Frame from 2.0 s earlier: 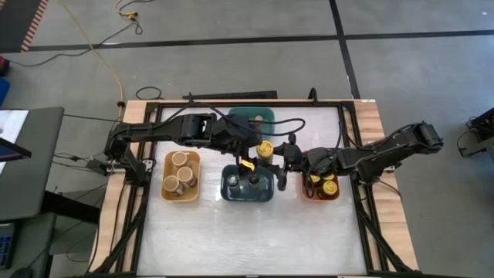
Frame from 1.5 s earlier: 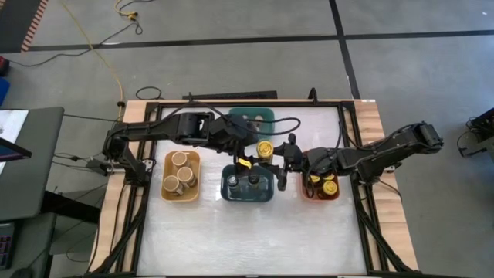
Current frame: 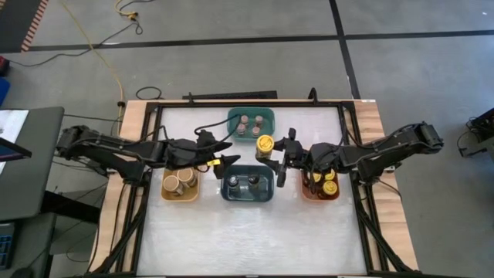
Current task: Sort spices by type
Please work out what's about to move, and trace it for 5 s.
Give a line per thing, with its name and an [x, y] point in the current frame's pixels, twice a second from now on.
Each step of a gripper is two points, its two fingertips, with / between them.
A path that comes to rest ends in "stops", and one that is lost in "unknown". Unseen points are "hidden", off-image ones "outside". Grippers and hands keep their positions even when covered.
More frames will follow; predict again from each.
robot's left gripper: [233, 145]/[240, 156] [236, 147]/[241, 160] [239, 139]/[243, 155] [256, 151]/[255, 168] [256, 148]/[256, 165] [256, 150]/[256, 165] [256, 151]/[256, 167] [257, 150]/[257, 166] [262, 152]/[262, 167] stops

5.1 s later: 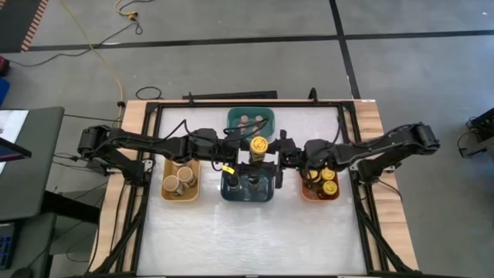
robot's right gripper: [252, 161]/[254, 149] [248, 160]/[251, 148] [248, 160]/[251, 148] [248, 158]/[251, 146] [250, 158]/[254, 143] [272, 159]/[276, 140] [272, 161]/[273, 141] [255, 147]/[256, 146] stops

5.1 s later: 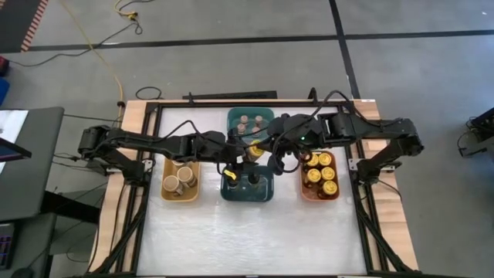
spice jar with yellow lid: [254, 151] [254, 151] [254, 151] [254, 151] [253, 152] [252, 152] [252, 152] [252, 152] [253, 152] [258, 151] [287, 155]
robot's left gripper: [257, 150]/[259, 162] [257, 150]/[258, 162] [255, 152]/[257, 163] [255, 152]/[257, 163] [255, 152]/[257, 164] [255, 152]/[256, 164] [255, 152]/[256, 164] [255, 152]/[257, 164] [254, 150]/[257, 164] [253, 149]/[256, 165] [248, 145]/[251, 162]
robot's right gripper: [259, 145]/[259, 144] [268, 142]/[270, 135] [268, 167]/[269, 147] [260, 160]/[262, 139] [252, 158]/[254, 137] [253, 156]/[254, 140] [253, 156]/[254, 141] [253, 156]/[254, 141] [253, 155]/[254, 141] [259, 153]/[261, 139] [284, 151]/[288, 138]

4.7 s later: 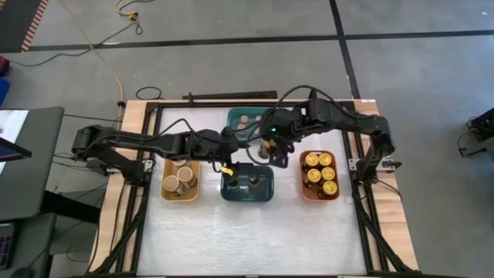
spice jar with yellow lid: [267, 148] [299, 160] [313, 181] [314, 182] [316, 184] [316, 185] [313, 186] [312, 188] stops
robot's right gripper: [269, 151]/[271, 137] [299, 163]/[304, 150] [315, 189]/[323, 178] [319, 192]/[329, 183] [314, 190]/[324, 182] [312, 191]/[322, 184] [310, 194]/[319, 186] [313, 193]/[322, 184] [310, 195]/[319, 186] stops

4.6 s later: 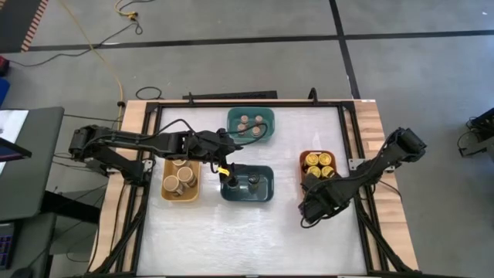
robot's left gripper: [243, 149]/[246, 165] [244, 149]/[247, 164] [244, 149]/[247, 164] [244, 149]/[247, 164] [244, 149]/[247, 164] [244, 149]/[247, 164] [244, 149]/[246, 165] [232, 150]/[233, 167] [204, 147]/[204, 163] [192, 150]/[191, 167] [192, 155]/[190, 171]
robot's right gripper: [310, 195]/[319, 186] [308, 193]/[318, 184] [308, 194]/[318, 184] [310, 193]/[320, 184] [308, 196]/[322, 182] [310, 195]/[323, 180] [315, 192]/[327, 176] [309, 190]/[319, 173] [310, 178]/[316, 161] [310, 172]/[313, 154] [310, 166]/[311, 149]

